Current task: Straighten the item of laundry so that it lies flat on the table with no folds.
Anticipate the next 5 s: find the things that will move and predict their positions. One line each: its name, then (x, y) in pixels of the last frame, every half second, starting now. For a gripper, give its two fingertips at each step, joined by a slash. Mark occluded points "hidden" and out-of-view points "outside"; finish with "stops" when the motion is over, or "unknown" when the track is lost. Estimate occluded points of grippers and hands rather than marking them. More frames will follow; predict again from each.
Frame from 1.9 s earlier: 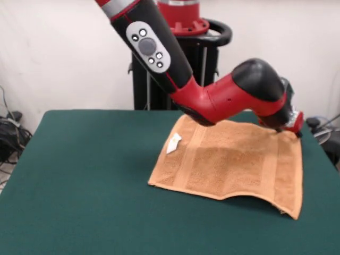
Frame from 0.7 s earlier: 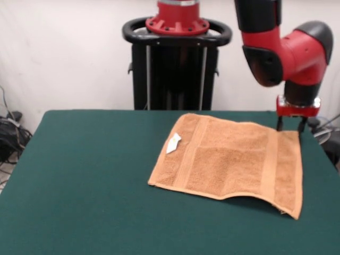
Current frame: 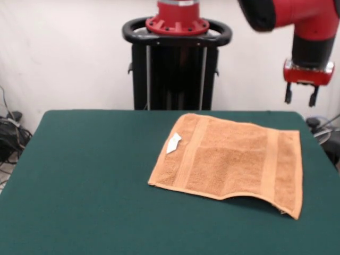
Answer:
gripper: (312, 103)/(294, 101) (301, 121)/(286, 117) (280, 135)/(266, 130) (260, 140)/(245, 133) (260, 144)/(246, 137) (309, 129)/(293, 123) (336, 118)/(319, 114) (331, 109)/(313, 105) outside/(324, 101) (311, 136)/(290, 129) (227, 163)/(209, 154)

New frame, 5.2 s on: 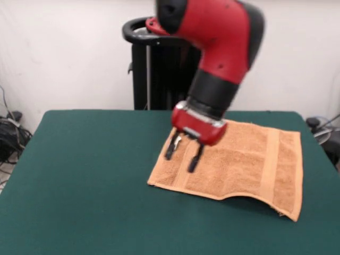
gripper: (184, 169)/(168, 160) (170, 183)/(156, 174) (186, 193)/(172, 185) (193, 190)/(178, 182) (198, 186)/(182, 179) (217, 173)/(201, 166) (234, 162)/(217, 156) (225, 154)/(209, 147) (213, 147)/(198, 140) (212, 155)/(197, 148) (201, 161)/(186, 153)

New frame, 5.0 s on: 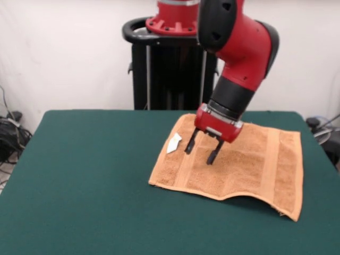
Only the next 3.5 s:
orange towel: (235, 161) (235, 161) (235, 161) (234, 161) (233, 162) (230, 164) (221, 170) (219, 171)
gripper: (205, 161)/(190, 154) (187, 161)/(172, 152) (181, 165)/(167, 156) (181, 172)/(167, 163) (178, 173)/(164, 163) (164, 181)/(150, 172) (152, 187)/(137, 178) (147, 180)/(132, 172)

